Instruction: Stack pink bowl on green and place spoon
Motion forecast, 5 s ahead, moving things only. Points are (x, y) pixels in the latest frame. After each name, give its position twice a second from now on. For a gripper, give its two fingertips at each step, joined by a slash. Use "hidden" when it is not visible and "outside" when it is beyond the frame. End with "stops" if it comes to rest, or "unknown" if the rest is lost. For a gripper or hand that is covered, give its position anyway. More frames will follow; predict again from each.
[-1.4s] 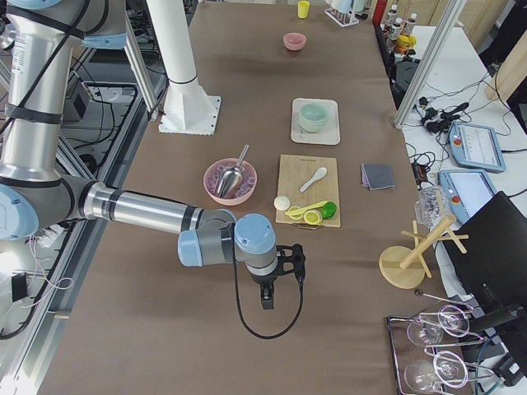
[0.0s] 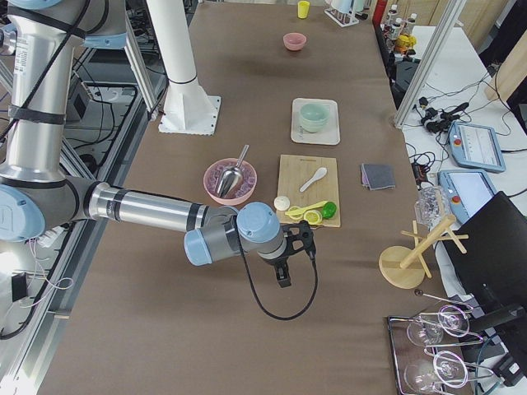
small pink bowl: (295, 41) (295, 41) (295, 41) (295, 41) (295, 41) (296, 42) (298, 43) (302, 47) (308, 51) (312, 60) (313, 80)
robot's left gripper: outside outside outside (309, 12)/(305, 17) (307, 26)/(302, 33) (303, 33)/(300, 37) (301, 35)/(301, 36) (301, 35)/(301, 36) (309, 36)/(309, 36) (310, 54)/(310, 54) (306, 81)/(306, 81)
robot's right gripper: (280, 250)/(287, 279) (288, 236)/(299, 263) (292, 221)/(304, 246) (301, 200)/(310, 222) (301, 196)/(310, 218) stops

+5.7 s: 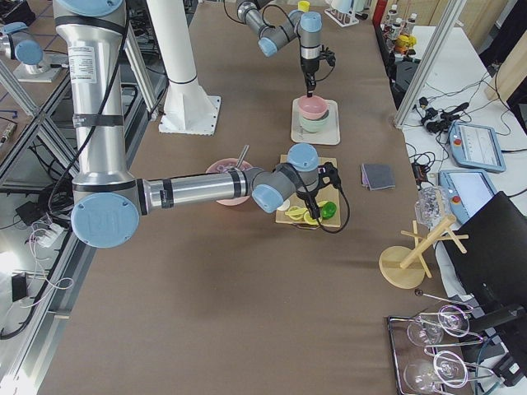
robot's left gripper: (308, 97)/(308, 97) (311, 100)/(311, 100) (310, 101)/(310, 102) (310, 102)/(310, 102) (313, 89)/(314, 95) (316, 39)/(313, 47) (316, 6)/(309, 13) outside/(301, 2) stops
robot's right gripper: (304, 194)/(313, 215) (305, 193)/(314, 214) (305, 193)/(315, 214) (305, 193)/(315, 213) (308, 189)/(318, 210) (310, 184)/(321, 203) (306, 184)/(322, 201) (303, 178)/(319, 191) (301, 176)/(315, 188) (302, 181)/(312, 189) (303, 183)/(310, 189)

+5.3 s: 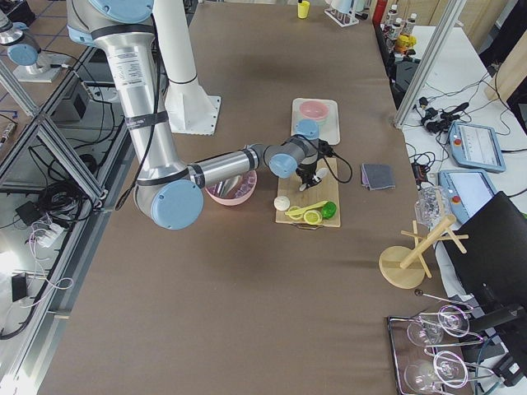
white spoon: (314, 179) (315, 159) (315, 138) (305, 112) stops
robot's left gripper: outside/(299, 2) outside/(299, 2) outside/(299, 2) outside/(299, 2) outside/(298, 2) outside/(298, 2) outside/(298, 2) outside outside stops
robot's right gripper: (305, 184)/(308, 187) (311, 175)/(314, 178) (311, 138)/(313, 141) (300, 109)/(300, 112) (297, 105)/(297, 107) (299, 106)/(299, 111) (304, 102)/(304, 114) (320, 114)/(321, 127) (335, 135)/(338, 151) (334, 174)/(338, 195) (311, 224)/(312, 251)

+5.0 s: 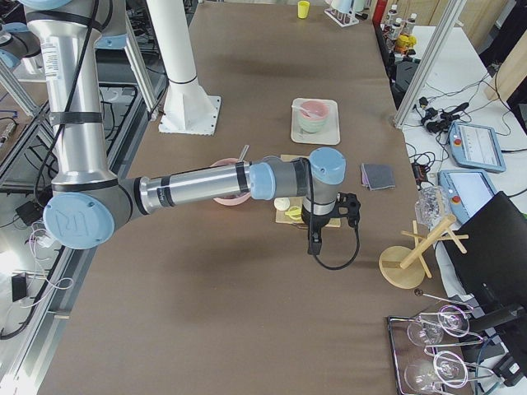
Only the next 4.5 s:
robot's right gripper: (310, 225)/(311, 252) (280, 252)/(277, 281) (273, 257)/(270, 285) stops

